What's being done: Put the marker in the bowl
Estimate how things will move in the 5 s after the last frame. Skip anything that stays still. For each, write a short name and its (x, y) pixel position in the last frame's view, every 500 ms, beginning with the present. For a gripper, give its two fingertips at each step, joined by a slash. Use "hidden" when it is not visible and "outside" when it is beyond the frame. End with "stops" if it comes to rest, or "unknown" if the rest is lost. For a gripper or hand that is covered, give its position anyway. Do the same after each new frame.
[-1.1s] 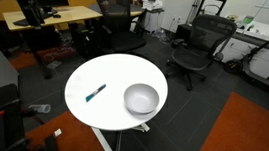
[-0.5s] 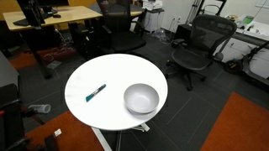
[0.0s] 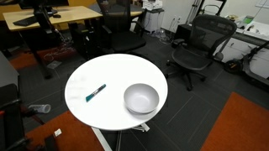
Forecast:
gripper: (53, 36)/(51, 27) (70, 46)/(65, 37) (84, 56)/(77, 49) (92, 69)/(84, 62) (100, 76)/(90, 70) (103, 84)/(93, 78) (102, 87)/(92, 80) (102, 89)/(91, 82) (103, 91)/(92, 84) (104, 93)/(94, 86) (102, 92)/(98, 89)

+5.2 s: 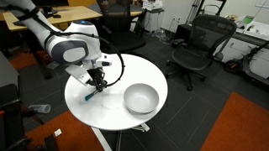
teal marker: (95, 92) (108, 85) (120, 78) (131, 73) (138, 77) (140, 84) (139, 93) (139, 101) (141, 104) stops
gripper: (101, 91)/(99, 89) (109, 85)/(107, 83) (122, 74)/(120, 72) (138, 71)/(136, 69) (145, 75)/(144, 73) (148, 83)/(147, 80) (145, 90)/(144, 88) (148, 94)/(144, 86) (154, 91)/(148, 78) (153, 82)/(146, 69) (136, 82)/(131, 67)

